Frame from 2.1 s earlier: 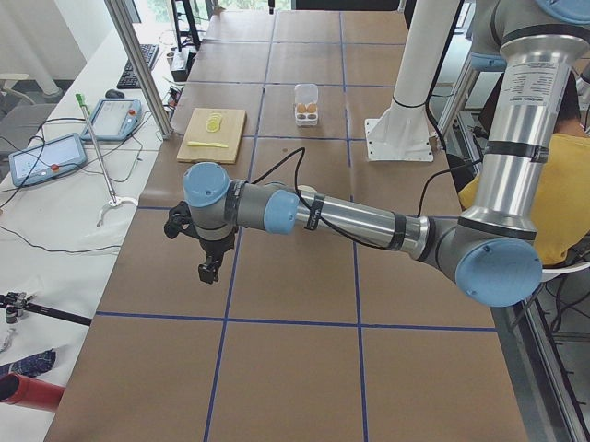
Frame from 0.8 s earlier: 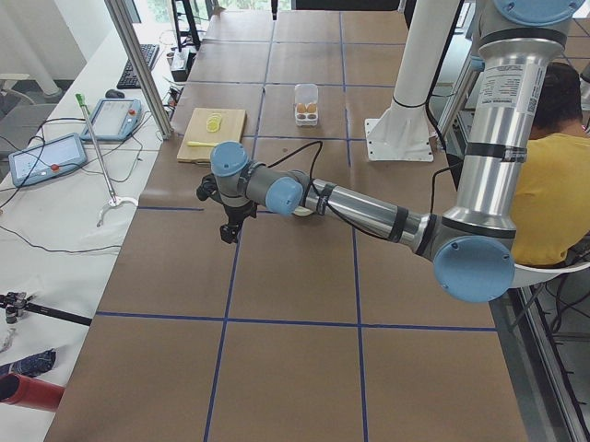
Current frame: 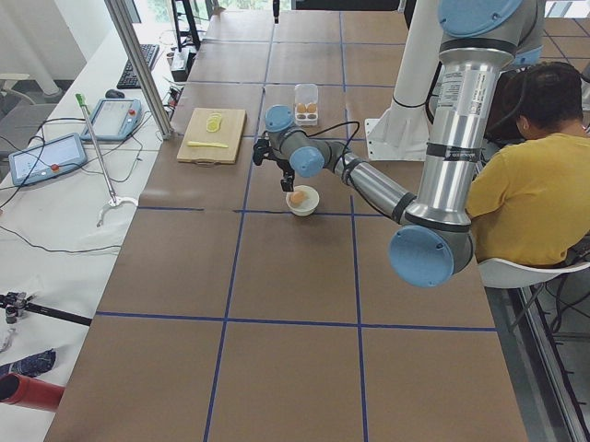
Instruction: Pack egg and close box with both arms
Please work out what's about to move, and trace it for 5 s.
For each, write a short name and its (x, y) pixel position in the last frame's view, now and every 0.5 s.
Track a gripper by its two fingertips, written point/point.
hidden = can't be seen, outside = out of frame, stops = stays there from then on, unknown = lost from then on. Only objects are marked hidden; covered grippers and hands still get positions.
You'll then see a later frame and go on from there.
robot's left gripper: (291, 191)/(296, 171) (293, 196)/(301, 178) (297, 203)/(304, 187) (300, 204)/(306, 189) (301, 205)/(307, 190) (298, 206)/(305, 191) (296, 206)/(303, 191) stops

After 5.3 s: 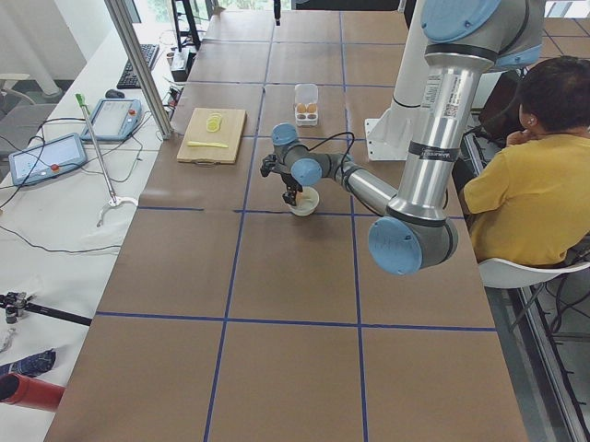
brown egg: (298, 197) (296, 191) (295, 180) (294, 157) (302, 133) (310, 109) (309, 109) (308, 109) (306, 110) (305, 111) hidden
robot's left gripper: (294, 205)/(300, 193) (294, 199)/(300, 187) (292, 192)/(298, 180) (290, 166)/(297, 154) (310, 135)/(314, 123) (316, 117)/(320, 105) (315, 114)/(319, 103) (313, 114)/(317, 103) (312, 115)/(316, 103) (311, 115)/(316, 102) (306, 113)/(312, 99)

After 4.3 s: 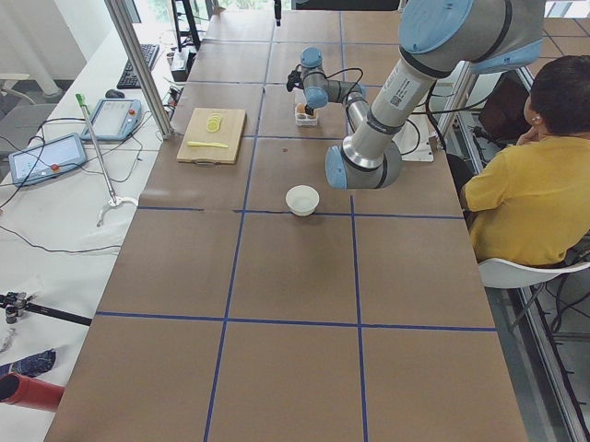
robot's left gripper: (311, 115)/(316, 103) (309, 114)/(314, 100) (297, 115)/(304, 100) (274, 133)/(283, 118) (261, 146)/(272, 132) (259, 154)/(271, 140) (256, 155)/(268, 141) (246, 172)/(259, 158) (214, 212)/(236, 196) (201, 276)/(226, 254) (244, 319)/(263, 291)
robot's right gripper: (279, 28)/(280, 21) (280, 28)/(281, 21) (281, 37)/(280, 30) (283, 60)/(284, 54) (298, 84)/(300, 78) (301, 99)/(304, 92) (300, 92)/(305, 85) (297, 71)/(301, 63) (284, 37)/(284, 28) (281, 13)/(281, 6) (279, 9)/(279, 3)

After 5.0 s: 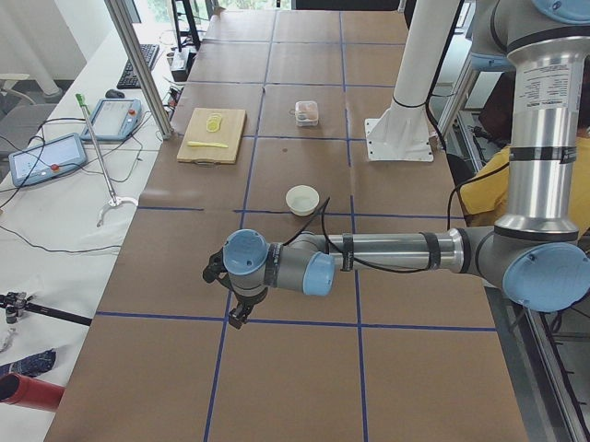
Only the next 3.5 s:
robot's left gripper: (244, 320)/(263, 292) (244, 339)/(264, 311) (250, 342)/(266, 311) (264, 339)/(273, 306) (265, 339)/(273, 306) (265, 339)/(273, 306) (261, 336)/(270, 303) (254, 332)/(263, 300)

